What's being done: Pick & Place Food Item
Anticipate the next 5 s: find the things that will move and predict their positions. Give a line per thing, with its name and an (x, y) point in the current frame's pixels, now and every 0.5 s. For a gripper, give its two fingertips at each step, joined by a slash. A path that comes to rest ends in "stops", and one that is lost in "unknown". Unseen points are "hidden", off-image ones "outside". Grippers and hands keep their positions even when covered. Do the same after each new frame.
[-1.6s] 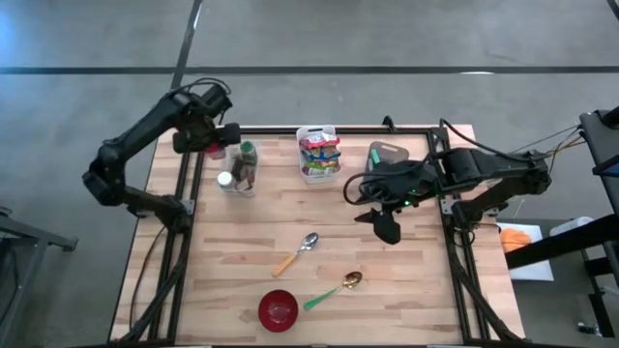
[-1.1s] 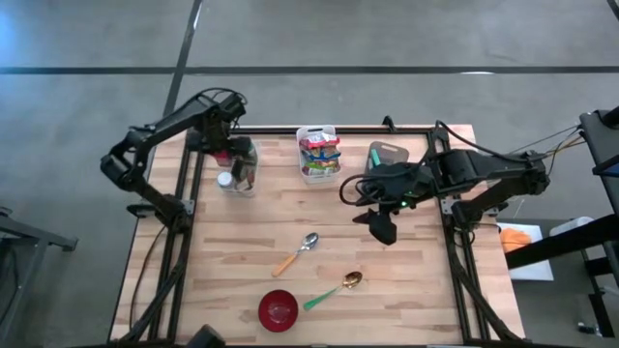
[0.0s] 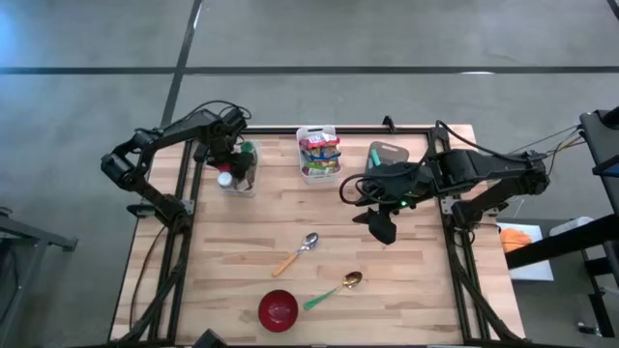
robot's left gripper: (225, 170)/(235, 172) (225, 174)/(236, 176) (225, 174)/(240, 177) (223, 176)/(241, 179) (223, 164)/(241, 167) (233, 166)/(250, 173) (268, 211)/(281, 224) (286, 231)/(297, 245) (287, 241)/(294, 252) (292, 247)/(299, 258) (292, 247)/(296, 253)
robot's right gripper: (353, 221)/(355, 207) (353, 219)/(356, 206) (353, 219)/(356, 206) (354, 220)/(356, 206) (354, 220)/(356, 205) (360, 213)/(364, 200) (361, 213)/(365, 200) (361, 214)/(365, 201) (361, 215)/(365, 202) (365, 214)/(369, 200) (375, 207)/(378, 194)

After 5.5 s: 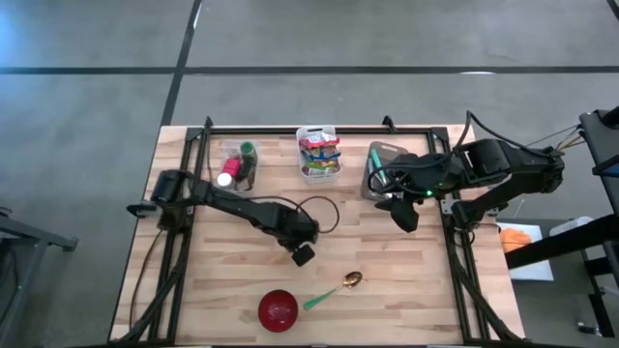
silver spoon with orange handle: hidden (306, 242) (306, 242) (306, 242) (306, 241) (306, 240) (307, 240) (307, 240) (307, 240) (309, 235) (325, 208)
robot's left gripper: (295, 244)/(296, 244) (308, 226)/(308, 226) (312, 234)/(318, 241) (310, 233)/(315, 244) (308, 238)/(311, 244) (313, 237)/(314, 237) (314, 238)/(314, 238) (314, 240)/(314, 240) (313, 239)/(313, 239) (316, 233)/(316, 233) (324, 207)/(324, 207)
robot's right gripper: (375, 207)/(379, 194) (377, 205)/(381, 192) (377, 205)/(382, 192) (380, 205)/(384, 192) (380, 205)/(384, 192) (380, 205)/(384, 192) (379, 210)/(384, 197) (381, 209)/(385, 196) (382, 208)/(387, 196) (382, 199)/(388, 187) (395, 185)/(401, 174)

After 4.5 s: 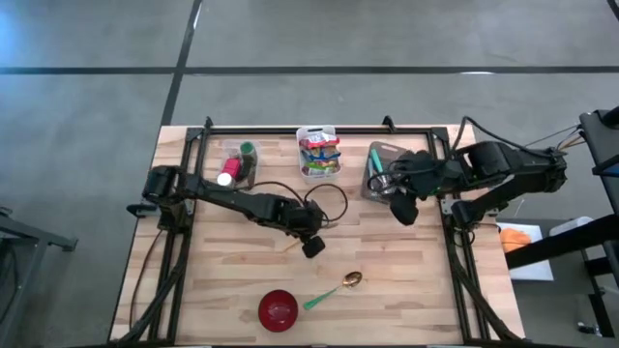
silver spoon with orange handle: (309, 235) (325, 208) (344, 185) (352, 175) (353, 172) (353, 173) (354, 174) (354, 175) (358, 176) (376, 180) (379, 179)
robot's left gripper: (316, 233)/(316, 233) (324, 207)/(324, 207) (347, 186)/(347, 186) (354, 168)/(354, 168) (354, 166)/(354, 166) (354, 168)/(354, 168) (355, 168)/(355, 168) (355, 169)/(355, 169) (354, 168)/(354, 168) (347, 164)/(347, 164) (345, 171)/(345, 171)
robot's right gripper: (382, 199)/(388, 187) (395, 185)/(401, 174) (373, 200)/(374, 192) (360, 190)/(362, 181) (356, 187)/(357, 177) (347, 186)/(349, 174) (348, 179)/(348, 172) (348, 179)/(348, 177) (351, 178)/(351, 177) (368, 181)/(368, 180) (373, 171)/(373, 170)

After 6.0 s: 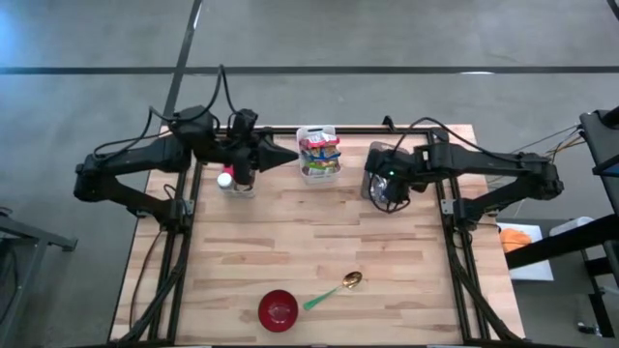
robot's left gripper: (299, 156)/(299, 156) (298, 159)/(298, 159) (299, 160)/(299, 160) (299, 163)/(299, 163) (299, 163)/(299, 163) (299, 163)/(299, 163) (298, 167)/(298, 167) (296, 180)/(296, 180) (287, 186)/(287, 186) (272, 181)/(272, 181) (257, 181)/(257, 181)
robot's right gripper: (382, 172)/(381, 171) (381, 163)/(380, 163) (385, 166)/(384, 166) (381, 176)/(380, 176) (377, 174)/(375, 174) (381, 176)/(374, 174) (373, 173)/(366, 161) (374, 191)/(373, 173) (362, 243)/(355, 222) (355, 282)/(345, 262) (340, 294)/(333, 276)

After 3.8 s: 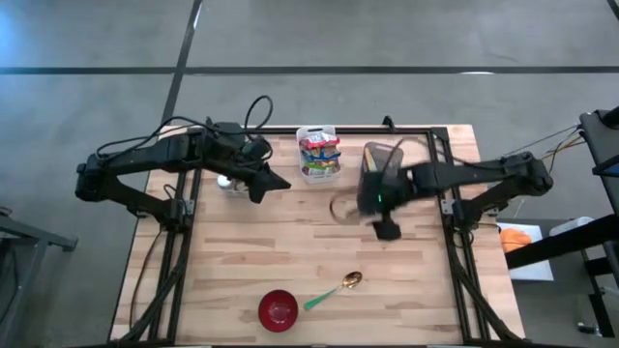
gold spoon with green handle: (334, 291) (334, 291) (334, 291) (334, 291) (334, 291) (334, 291) (334, 291) (334, 293) (333, 296) (352, 251) (371, 207)
robot's left gripper: (290, 185)/(290, 185) (283, 189)/(283, 189) (261, 179)/(261, 179) (253, 184)/(253, 184) (250, 185)/(250, 185) (247, 187)/(247, 187) (247, 187)/(247, 187) (247, 187)/(247, 187) (247, 187)/(247, 187) (247, 187)/(247, 187) (254, 180)/(254, 180)
robot's right gripper: (366, 222)/(362, 202) (358, 268)/(350, 248) (344, 291)/(335, 271) (336, 298)/(331, 286) (339, 297)/(335, 286) (338, 293)/(334, 283) (341, 293)/(337, 285) (340, 291)/(339, 291) (339, 297)/(339, 297) (348, 277)/(349, 277) (374, 219)/(374, 219)

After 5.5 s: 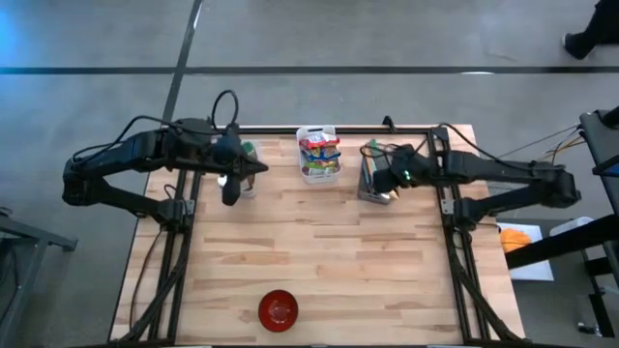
robot's left gripper: (268, 167)/(268, 167) (273, 160)/(273, 160) (273, 168)/(273, 168) (260, 171)/(260, 171) (257, 172)/(257, 172) (257, 175)/(257, 175) (240, 178)/(240, 178) (250, 189)/(250, 189) (248, 193)/(248, 193) (251, 197)/(251, 197) (253, 201)/(253, 201)
robot's right gripper: (383, 176)/(383, 176) (385, 168)/(385, 168) (383, 176)/(383, 176) (379, 181)/(380, 181) (378, 183)/(378, 183) (370, 190)/(379, 187) (367, 187)/(378, 181) (378, 196)/(385, 181) (395, 219)/(393, 197) (397, 220)/(391, 197) (392, 229)/(385, 206)

